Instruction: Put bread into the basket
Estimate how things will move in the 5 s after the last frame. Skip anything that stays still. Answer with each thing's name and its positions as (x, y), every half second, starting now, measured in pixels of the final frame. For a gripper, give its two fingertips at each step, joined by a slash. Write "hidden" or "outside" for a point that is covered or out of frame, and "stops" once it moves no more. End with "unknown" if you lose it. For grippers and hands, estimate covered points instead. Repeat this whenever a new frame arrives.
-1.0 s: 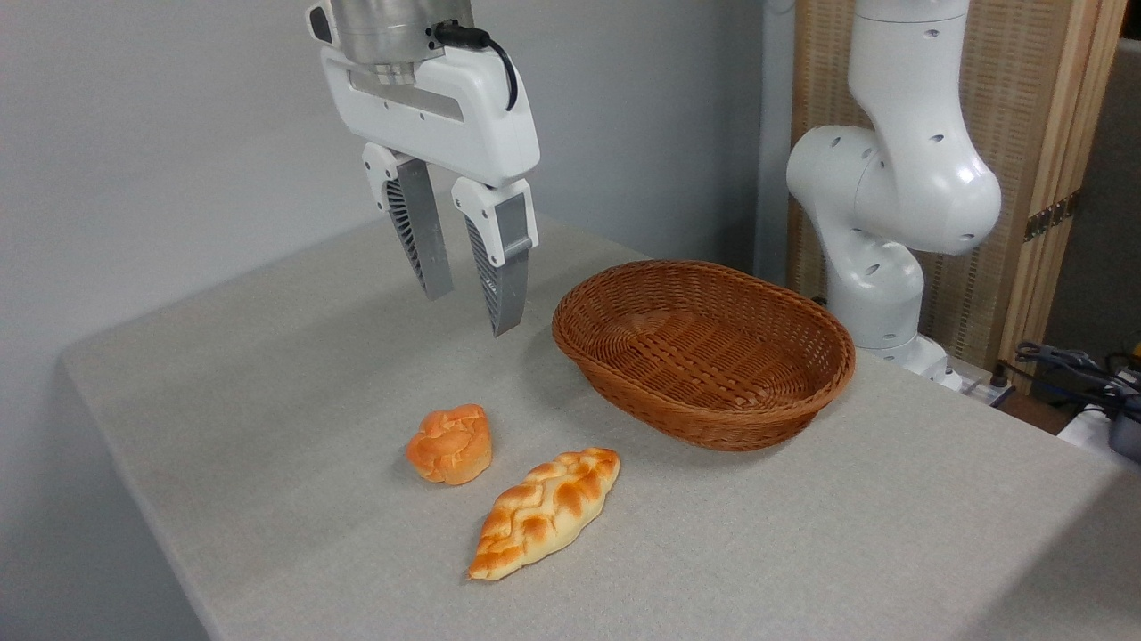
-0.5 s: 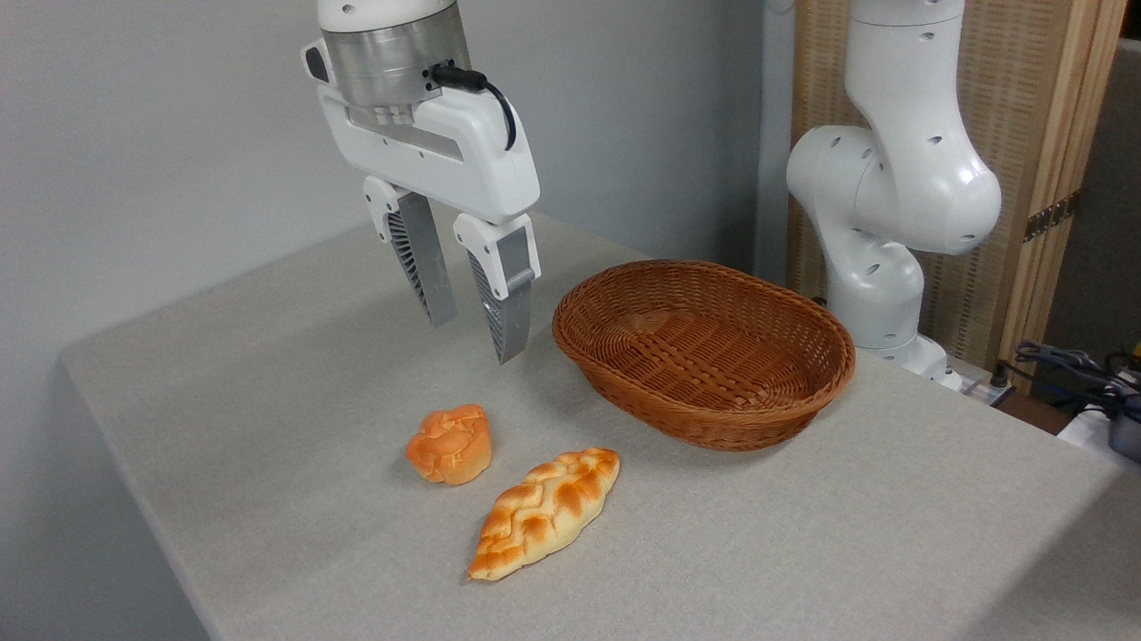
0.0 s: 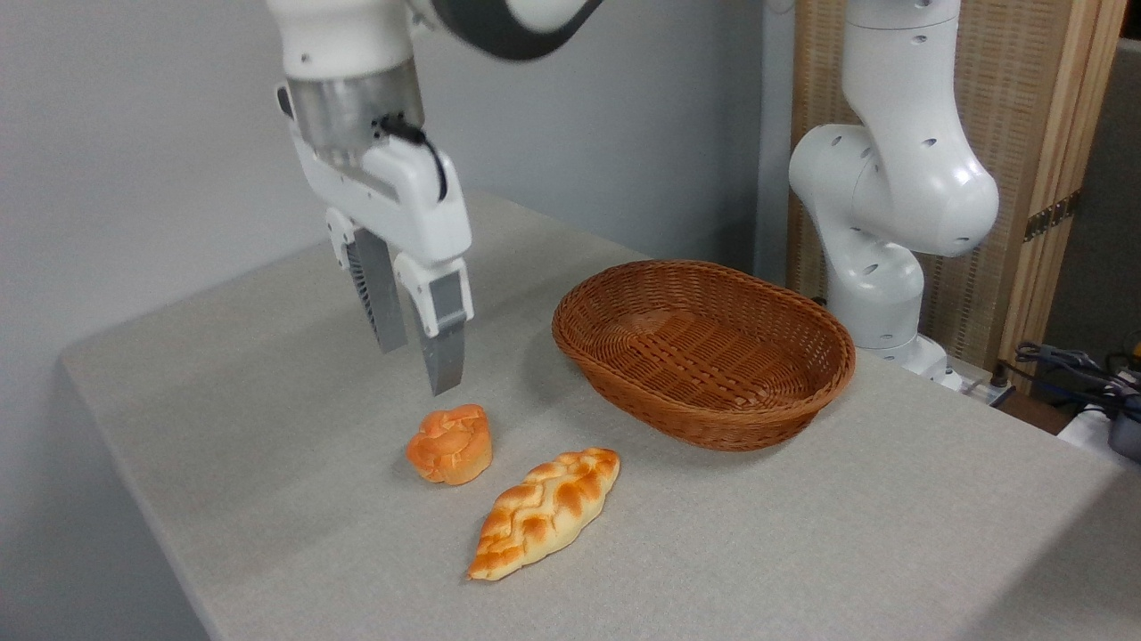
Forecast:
small round orange bun: (449, 443) (449, 443) (446, 443) (446, 442) (448, 420) (517, 328) (622, 282) (642, 301) (655, 319) stops
white gripper with gray fingers: (394, 345)/(446, 386) (415, 394)/(453, 436) (430, 417)/(462, 456) (433, 426)/(458, 456) (440, 403)/(457, 424) (510, 309)/(524, 324) (613, 266)/(628, 279) (631, 286)/(644, 299) (625, 287)/(649, 314) (570, 262)/(602, 295) (472, 240)/(519, 280)

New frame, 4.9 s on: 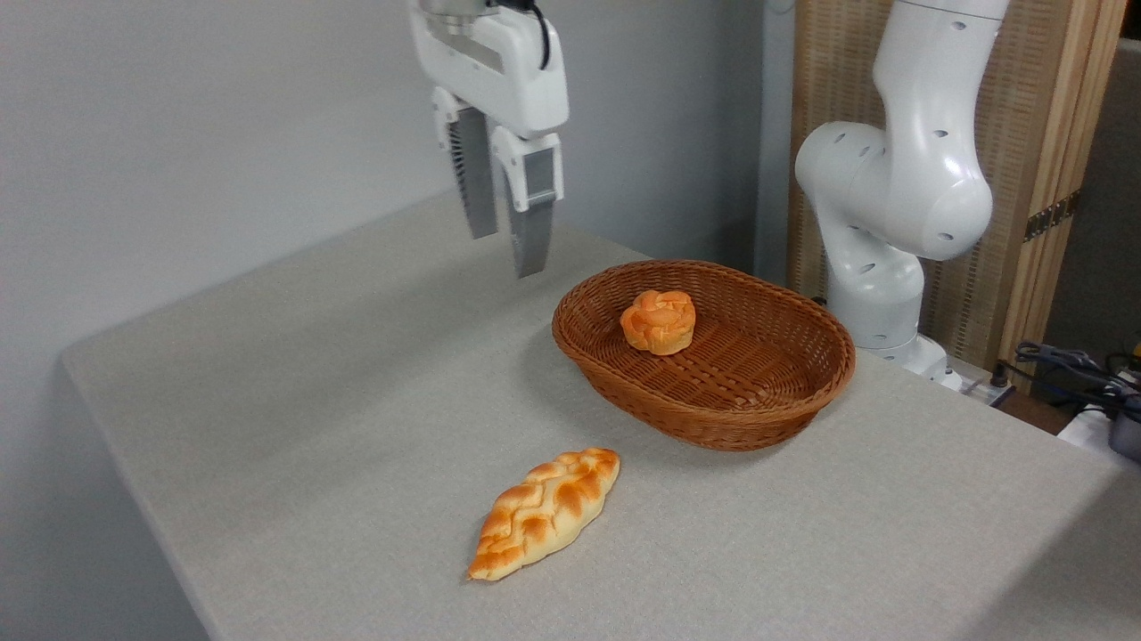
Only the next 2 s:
white gripper with gray fingers: (483, 233)/(530, 272) (426, 267)/(476, 308) (442, 274)/(496, 313) (442, 274)/(496, 312) (431, 280)/(488, 317)

